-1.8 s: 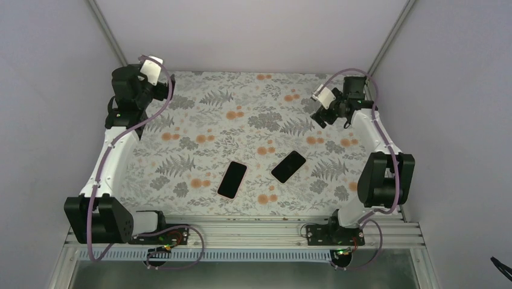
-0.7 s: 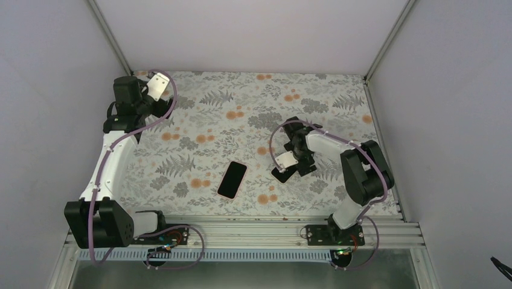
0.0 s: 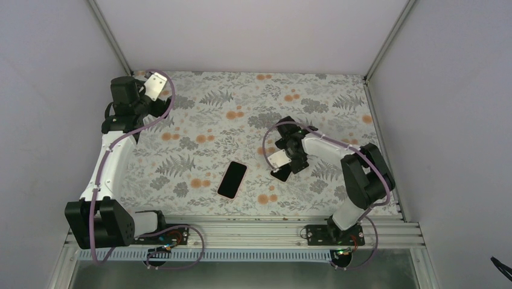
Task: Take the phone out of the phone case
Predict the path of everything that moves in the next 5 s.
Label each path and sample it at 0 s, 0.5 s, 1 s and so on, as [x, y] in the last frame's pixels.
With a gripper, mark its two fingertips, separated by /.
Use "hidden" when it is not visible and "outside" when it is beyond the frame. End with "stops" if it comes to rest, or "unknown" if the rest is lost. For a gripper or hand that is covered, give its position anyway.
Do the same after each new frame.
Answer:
black phone: [289, 166] [289, 166] [285, 165] [284, 165] [284, 166] [284, 165] [280, 162] [265, 139] [255, 122] [251, 119] [245, 125]
beige phone case: [289, 166] [289, 166] [285, 165] [284, 165] [284, 166] [284, 165] [280, 162] [265, 139] [255, 122] [251, 119] [245, 125]
robot's left gripper: [146, 83]/[171, 97] [148, 84]/[173, 99] [155, 87]/[178, 103] [161, 87]/[181, 104] [177, 86]/[195, 104] [180, 90]/[197, 108] [206, 94]/[219, 111] [234, 109]/[243, 117] [241, 116]/[247, 120] [243, 118]/[244, 119] [238, 124]/[239, 126]
robot's right gripper: [295, 168]/[282, 148] [294, 168]/[280, 150] [296, 164]/[279, 149] [298, 168]/[286, 152] [297, 171]/[286, 151] [296, 170]/[284, 154] [291, 169]/[286, 152] [270, 146]/[270, 127] [256, 129]/[258, 110] [255, 127]/[258, 108] [265, 126]/[266, 101]

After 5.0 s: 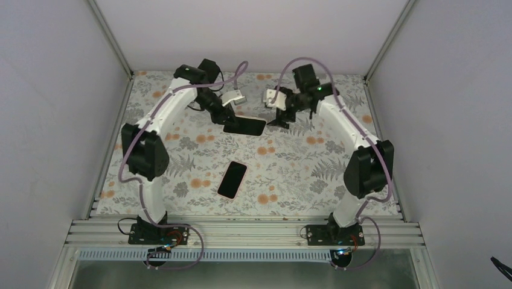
black phone: [245, 125] [242, 127] [246, 132] [246, 130] [250, 148] [254, 150] [254, 143] [253, 141] stops
beige phone case: [245, 125] [242, 127] [246, 131] [246, 129] [250, 147] [254, 149] [254, 142] [253, 140] stops
robot's left gripper: [237, 123]/[238, 125] [232, 125]/[232, 128] [239, 129]/[239, 131] [240, 129]/[240, 131] [244, 140]/[244, 143] [245, 143]/[245, 145] [245, 140]/[245, 143] [244, 136]/[244, 139] stops
robot's right gripper: [267, 125]/[269, 100] [270, 138]/[267, 118] [266, 135]/[264, 114] [267, 131]/[266, 112] [278, 114]/[279, 95] [283, 138]/[282, 118] [277, 144]/[276, 124] [277, 144]/[274, 124] [275, 139]/[273, 120] stops

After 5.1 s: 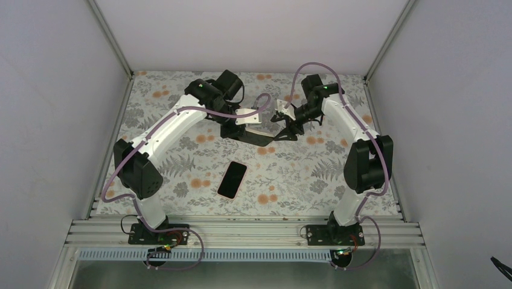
robot's right gripper: [274, 139]/[273, 121] [275, 138]/[273, 121] [276, 136]/[274, 119] [277, 141]/[275, 125] [277, 139]/[275, 122] [277, 139]/[276, 122] [277, 138]/[275, 122] [275, 134]/[275, 120] [273, 130]/[276, 116] [262, 135]/[261, 122] [258, 135]/[258, 134]

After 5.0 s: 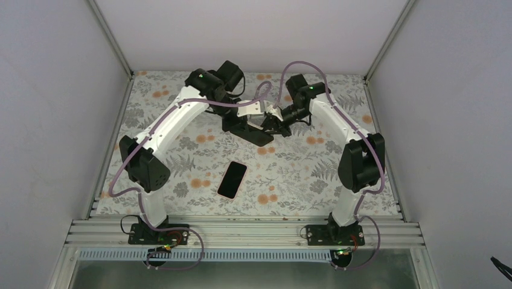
black phone: [253, 133] [257, 127] [266, 92] [262, 71] [262, 66] [261, 63] [263, 64] [262, 57] [266, 51] [266, 61] [230, 102]
beige phone case: [253, 133] [257, 126] [266, 91] [263, 71] [262, 66] [262, 63] [264, 64] [263, 57] [267, 51] [269, 61] [281, 100]
robot's left gripper: [248, 128]/[248, 130] [248, 100]/[251, 118] [241, 74]/[253, 95] [262, 74]/[275, 93] [261, 71]/[274, 88] [258, 68]/[272, 85] [263, 67]/[275, 82] [257, 67]/[266, 77] [260, 64]/[262, 65] [263, 72]/[265, 73] [229, 88]/[230, 90]
robot's right gripper: [258, 135]/[258, 134] [264, 129]/[264, 127] [271, 97]/[271, 96] [265, 74]/[266, 74] [266, 73]/[267, 73] [266, 69]/[267, 69] [267, 71]/[268, 70] [266, 67]/[267, 67] [265, 62]/[266, 62] [272, 68]/[273, 68] [306, 94]/[307, 94]

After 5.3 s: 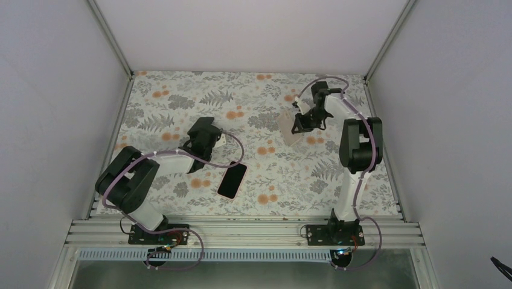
phone in pink case: [232, 180] [232, 180] [232, 180] [232, 180] [240, 184] [247, 189] [247, 192] [247, 192] [247, 192] [247, 192] [248, 188]
robot's left gripper: [200, 130]/[200, 132] [206, 141]/[209, 161] [146, 67]/[170, 90] [118, 88]/[147, 101] [121, 89]/[150, 101] [124, 95]/[152, 107] [131, 96]/[157, 108] [134, 96]/[160, 108] [138, 103]/[163, 114] [140, 103]/[164, 114] [156, 107]/[177, 119]
robot's right gripper: [294, 132]/[294, 132] [299, 136]/[318, 129] [238, 151]/[250, 132] [209, 184]/[214, 160] [227, 180]/[232, 156] [246, 167]/[253, 145] [260, 176]/[267, 153] [257, 194]/[259, 170] [257, 201]/[257, 179] [253, 205]/[253, 182] [252, 202]/[252, 184]

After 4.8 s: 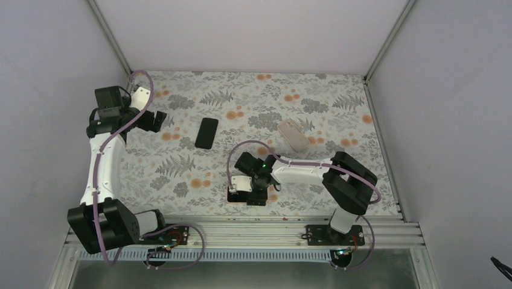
phone in pink case: [247, 192] [250, 178] [237, 145] [233, 137] [233, 140] [238, 146] [243, 147] [243, 145] [247, 162] [246, 159] [246, 156]
robot's left gripper: [142, 104]/[166, 115] [189, 127]/[202, 137] [217, 135]/[224, 141] [225, 137]/[225, 138] [228, 143]/[228, 145] [228, 143]/[228, 145] [236, 144]/[236, 146] [237, 144]/[237, 146] [238, 162]/[238, 165] [236, 156]/[236, 158] [236, 153]/[236, 155]
robot's right gripper: [253, 205]/[252, 185] [253, 187]/[255, 168] [240, 155]/[245, 135] [234, 147]/[241, 123] [262, 137]/[268, 114] [264, 156]/[266, 137] [263, 157]/[264, 139] [264, 155]/[265, 139] [269, 133]/[272, 118] [272, 153]/[273, 137] [267, 158]/[267, 142]

